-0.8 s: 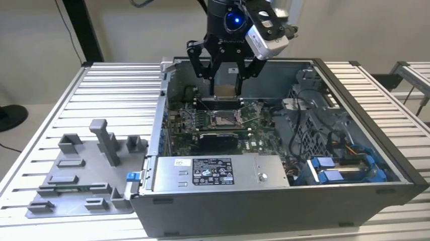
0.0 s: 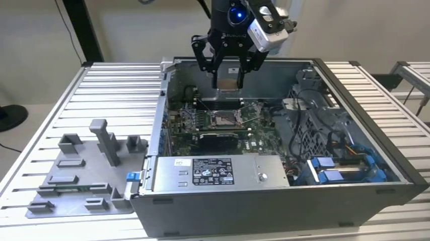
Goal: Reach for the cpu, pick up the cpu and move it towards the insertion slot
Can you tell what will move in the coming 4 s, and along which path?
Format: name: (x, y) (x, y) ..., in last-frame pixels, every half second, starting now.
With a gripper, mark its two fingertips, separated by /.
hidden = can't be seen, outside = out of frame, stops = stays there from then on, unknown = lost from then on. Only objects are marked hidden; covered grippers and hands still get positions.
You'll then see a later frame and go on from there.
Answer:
square cpu chip: (227, 85) (232, 84) (232, 81) (232, 79) (230, 76) (231, 75) (232, 75) (232, 74) (231, 71)
gripper: (231, 90)/(231, 90) (235, 89)/(235, 89) (236, 86)/(236, 86) (235, 84)/(235, 84) (234, 81)/(234, 81) (234, 78)/(234, 78) (235, 78)/(235, 78) (234, 77)/(234, 77) (233, 75)/(233, 75)

